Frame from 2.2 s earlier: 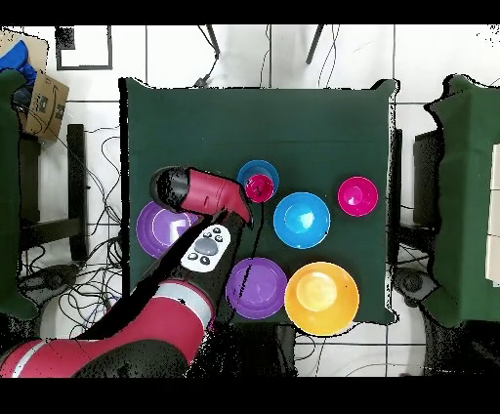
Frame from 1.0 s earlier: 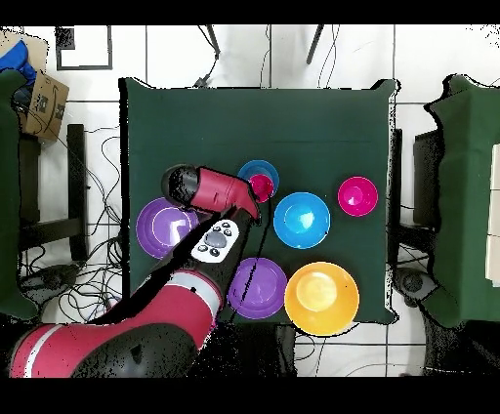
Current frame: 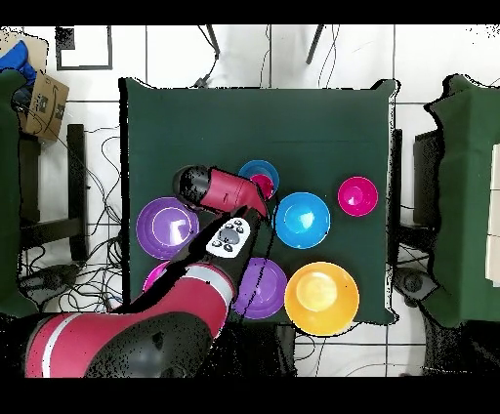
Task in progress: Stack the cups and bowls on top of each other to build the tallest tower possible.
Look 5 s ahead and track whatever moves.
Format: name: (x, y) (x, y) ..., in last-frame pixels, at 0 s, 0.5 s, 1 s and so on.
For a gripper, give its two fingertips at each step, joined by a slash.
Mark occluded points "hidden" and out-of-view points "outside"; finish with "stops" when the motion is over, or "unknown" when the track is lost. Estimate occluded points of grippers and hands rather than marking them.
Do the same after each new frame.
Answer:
gripper: (224, 193)/(230, 205) (221, 182)/(227, 195) (215, 164)/(222, 177) (208, 158)/(214, 172) (211, 167)/(218, 181) (217, 176)/(224, 189) (219, 188)/(226, 200) (218, 193)/(225, 205) (216, 191)/(223, 203) (219, 185)/(226, 197) (220, 187)/(226, 199)

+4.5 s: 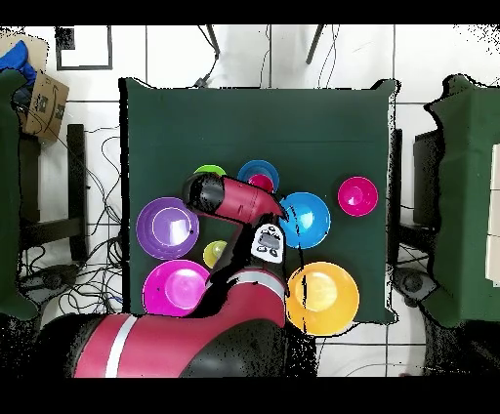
green bowl: (209, 184) (209, 184) (208, 181) (208, 180) (208, 180) (209, 172) hidden (213, 163) (247, 164) (310, 179) (312, 171)
gripper: (219, 184)/(226, 197) (219, 187)/(226, 200) (220, 190)/(222, 192) (220, 189)/(221, 191) (220, 188)/(221, 189) (218, 183)/(218, 183) (215, 193)/(215, 193) (229, 185)/(229, 185) (286, 179)/(286, 179) (339, 191)/(339, 191) (330, 178)/(330, 178)

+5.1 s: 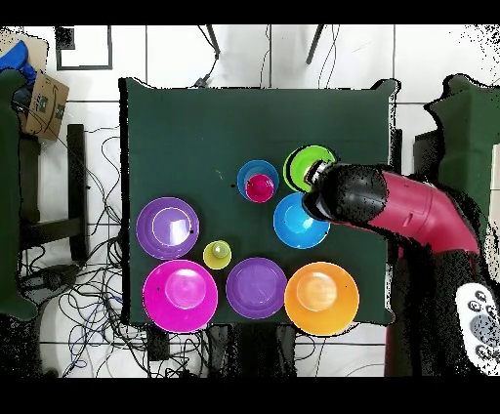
green bowl: (311, 169) (287, 169) (273, 175) (270, 173) (264, 173) (244, 173) (234, 174) (231, 175) (231, 175) (232, 174) (235, 172)
gripper: (330, 178)/(330, 178) (305, 176)/(305, 176) (292, 181)/(292, 181) (288, 179)/(288, 179) (282, 178)/(282, 178) (263, 179)/(263, 179) (247, 181)/(247, 181) (247, 181)/(247, 181) (247, 181)/(247, 181) (248, 181)/(248, 181) (251, 178)/(251, 178)

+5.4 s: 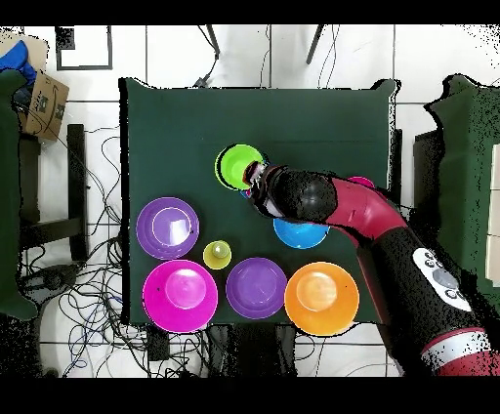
green bowl: (240, 167) (259, 159) (272, 162) (275, 167) (274, 171) (271, 172) (268, 175) (264, 177) (261, 175) (258, 176) (257, 181)
gripper: (257, 173)/(257, 173) (274, 166)/(274, 166) (289, 170)/(289, 170) (293, 174)/(293, 174) (289, 178)/(289, 178) (288, 178)/(288, 178) (283, 181)/(283, 181) (279, 182)/(279, 182) (275, 179)/(275, 179) (272, 178)/(272, 178) (272, 184)/(272, 184)

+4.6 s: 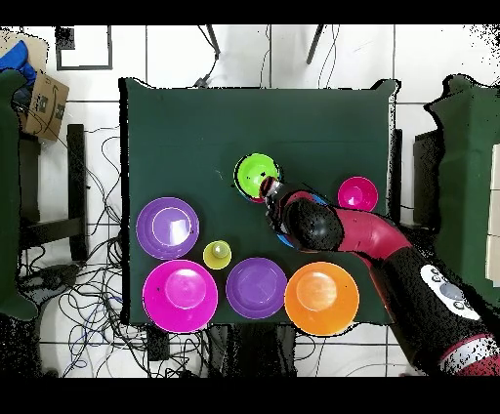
green bowl: (257, 176) (257, 182) (255, 189) (259, 191) (263, 192) (265, 192) (265, 192) (261, 190) (256, 186) stops
gripper: (272, 179)/(272, 179) (271, 186)/(271, 186) (270, 193)/(270, 193) (272, 195)/(272, 195) (278, 196)/(278, 196) (279, 197)/(279, 197) (279, 196)/(279, 196) (276, 196)/(276, 196) (269, 190)/(269, 190) stops

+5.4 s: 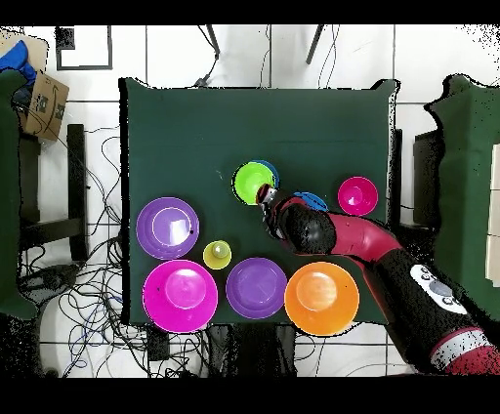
gripper: (268, 187)/(268, 187) (268, 187)/(270, 187) (264, 184)/(276, 190) (265, 184)/(278, 190) (265, 184)/(278, 190) (265, 184)/(278, 190) (265, 184)/(278, 190) (266, 184)/(279, 191) (270, 186)/(282, 192) stops

